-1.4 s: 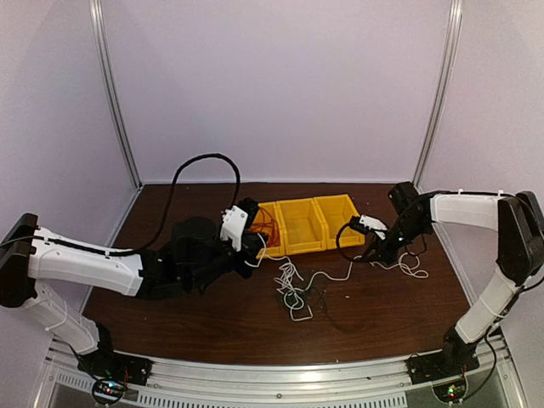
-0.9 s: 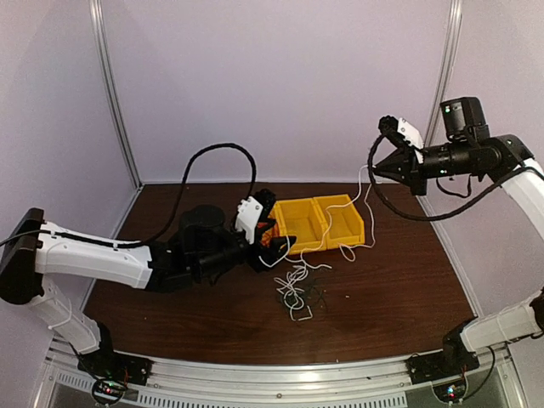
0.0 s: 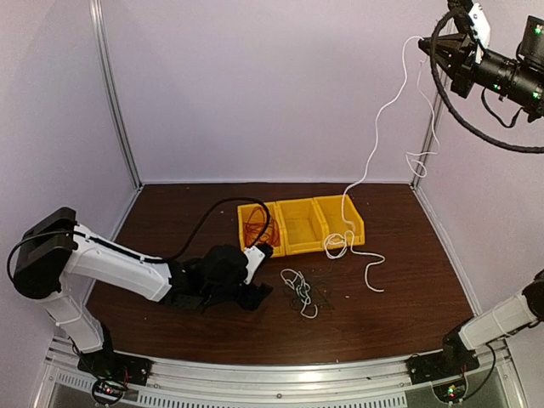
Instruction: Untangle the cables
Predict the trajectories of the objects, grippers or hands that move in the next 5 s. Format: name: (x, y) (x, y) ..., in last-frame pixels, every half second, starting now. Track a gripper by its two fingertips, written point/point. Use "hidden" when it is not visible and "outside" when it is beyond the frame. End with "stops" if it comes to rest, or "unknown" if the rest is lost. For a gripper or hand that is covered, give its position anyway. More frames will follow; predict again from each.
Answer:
long thin white cable: (400, 133) (380, 146) (360, 159) (346, 167) (339, 172) (337, 184) (340, 201) (340, 210) (340, 218) (338, 220) (339, 224)
white cable with hooked end: (350, 254) (351, 276) (352, 299) (352, 309) stops
robot's left gripper: (253, 274)/(272, 289) (284, 219)/(304, 235) (264, 211)/(288, 227) (199, 152)/(234, 160) (187, 175)/(220, 186) (177, 160)/(212, 170) stops
robot's right gripper: (419, 44)/(420, 44) (398, 65)/(398, 65) (377, 97)/(377, 97) (360, 97)/(360, 97) (347, 114)/(347, 114) (345, 126)/(345, 126) (359, 153)/(360, 153) (349, 183)/(349, 183) (326, 193)/(326, 193) (325, 190)/(325, 190) (330, 215)/(330, 215)

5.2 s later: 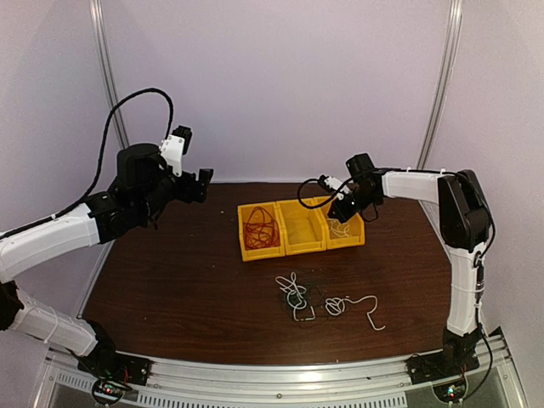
white cable with hooked end: (352, 309) (352, 309) (352, 309) (352, 309) (352, 309) (352, 305) (351, 279) (349, 257) (348, 217) (347, 222) (346, 238)
robot's left gripper: (178, 162)/(212, 172) (180, 162)/(213, 173) (194, 170)/(224, 184) (246, 200)/(264, 216) (258, 223)/(276, 238) (274, 227)/(291, 242) (334, 262)/(347, 280) (341, 270)/(345, 277) (334, 282)/(334, 282) (312, 264)/(322, 277) (305, 243)/(315, 255)
robot's right gripper: (331, 216)/(331, 216) (332, 219)/(338, 215) (353, 203)/(361, 194) (360, 273)/(359, 257) (371, 296)/(368, 280) (370, 299)/(369, 293) (367, 259)/(367, 259) (365, 243)/(365, 243) (374, 198)/(374, 197) (373, 204)/(373, 203) (367, 221)/(367, 220)

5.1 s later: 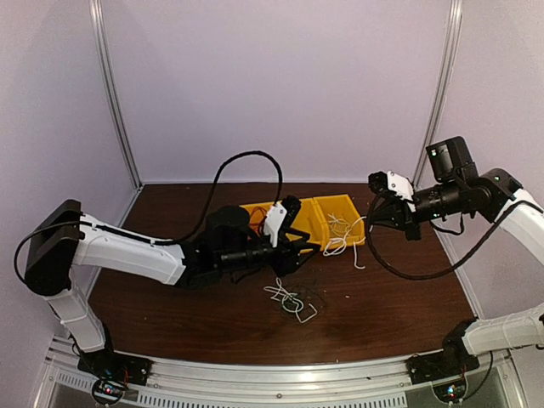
white cable with hooked end: (346, 241) (347, 238) (348, 236) (358, 217) (370, 197) (376, 240) (388, 292) (386, 294) (387, 293) (387, 288) (385, 280)
robot's left gripper: (309, 236)/(319, 247) (326, 242)/(333, 254) (337, 248)/(339, 251) (319, 238)/(319, 239) (293, 249)/(299, 256) (287, 239)/(299, 249) (323, 250)/(332, 259) (358, 273)/(366, 279) (360, 287)/(369, 292) (370, 284)/(382, 288) (377, 288)/(378, 288)
robot's right gripper: (367, 221)/(367, 221) (366, 219)/(366, 219) (363, 218)/(363, 218) (375, 197)/(375, 197) (381, 176)/(381, 176) (381, 231)/(381, 231) (409, 275)/(409, 275) (410, 281)/(410, 281) (410, 277)/(410, 277) (408, 267)/(408, 267) (402, 264)/(402, 264)

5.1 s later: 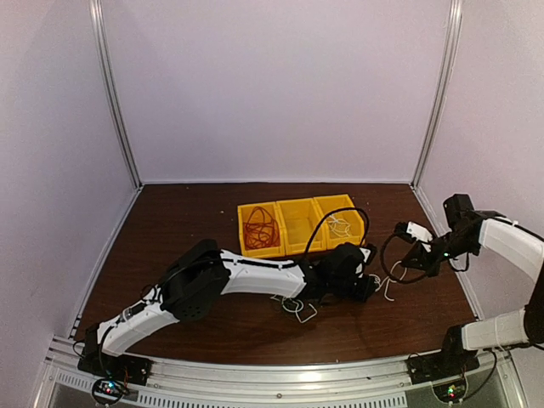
white cable with hooked end: (385, 280) (386, 269) (382, 265) (373, 270) (373, 272) (370, 268) (362, 251) (364, 270) (371, 289) stops
robot's left gripper: (375, 289)/(375, 289) (323, 267)/(323, 267) (331, 271)/(340, 278) (360, 273)/(368, 282) (356, 284)/(362, 291) (353, 287)/(353, 287) (342, 266)/(342, 267) (338, 288)/(340, 290) (335, 295)/(341, 301) (368, 288)/(375, 291) (366, 289)/(372, 290)
robot's right gripper: (402, 264)/(402, 264) (404, 242)/(404, 242) (401, 248)/(401, 248) (390, 252)/(390, 252) (388, 255)/(388, 255) (388, 253)/(388, 253) (397, 228)/(397, 228) (396, 266)/(396, 265) (396, 273)/(396, 273) stops

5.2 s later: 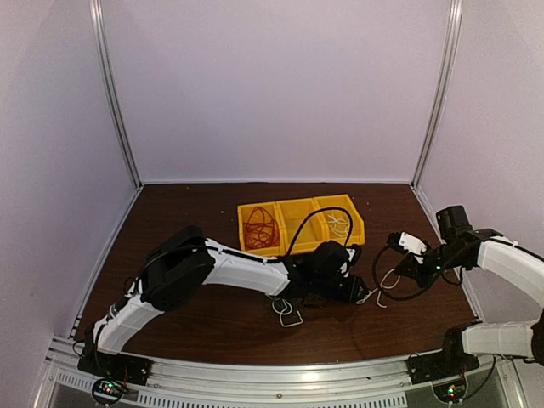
white cable with hooked end: (374, 292) (372, 291) (371, 291) (371, 291) (370, 292) (368, 289) (353, 271) (340, 245) (336, 215) (337, 204) (339, 211)
robot's left gripper: (358, 291)/(368, 293) (353, 290)/(364, 292) (353, 286)/(362, 287) (361, 289)/(369, 289) (361, 293)/(367, 292) (364, 285)/(364, 285) (319, 240)/(319, 240) (273, 223)/(273, 223) (244, 211)/(244, 211) (305, 177)/(305, 177) (333, 182)/(333, 182)
robot's right gripper: (395, 272)/(395, 272) (394, 272)/(395, 272) (394, 272)/(394, 271) (393, 272)/(393, 272) (391, 273)/(391, 273) (390, 273)/(390, 273) (396, 266)/(396, 266) (405, 264)/(405, 263) (402, 218)/(402, 217) (364, 183)/(364, 183) (345, 207)/(352, 203)

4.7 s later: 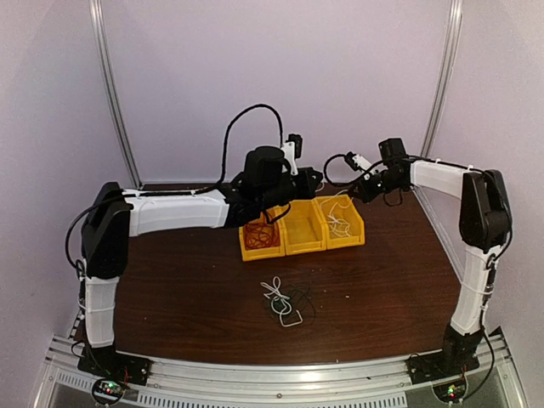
white cable with hooked end: (338, 208) (340, 214) (343, 222) (343, 226) stops
robot's left gripper: (321, 176)/(321, 176) (340, 182)/(340, 182) (346, 204)/(346, 204) (338, 210)/(348, 208) (314, 163)/(330, 165) (221, 185)/(240, 190) (194, 155)/(212, 156) (194, 158)/(213, 159) stops
robot's right gripper: (349, 194)/(350, 193) (366, 199)/(374, 194) (381, 216)/(391, 210) (378, 219)/(387, 213) (374, 227)/(382, 219) (349, 225)/(357, 213) (345, 223)/(351, 211) (350, 227)/(354, 213) (344, 235)/(349, 222) (346, 223)/(351, 210) (347, 226)/(352, 214)

